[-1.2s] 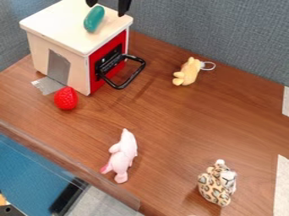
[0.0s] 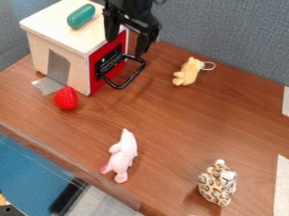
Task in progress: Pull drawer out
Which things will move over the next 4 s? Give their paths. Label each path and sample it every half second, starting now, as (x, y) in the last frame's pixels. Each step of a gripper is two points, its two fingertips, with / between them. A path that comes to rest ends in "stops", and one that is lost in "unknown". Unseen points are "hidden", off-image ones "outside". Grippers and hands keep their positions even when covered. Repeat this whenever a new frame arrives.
wooden drawer with red front and black handle: (89, 53) (89, 53) (89, 53) (89, 53) (94, 55) (107, 61) (127, 69) (152, 76) (163, 78)
black robot gripper: (110, 41)/(138, 57) (112, 63)/(137, 81) (105, 74)/(130, 95) (115, 79)/(130, 94) (125, 88)/(131, 94) (139, 92)/(145, 98) (159, 101)/(166, 107) (182, 109)/(191, 118) (186, 103)/(202, 119)

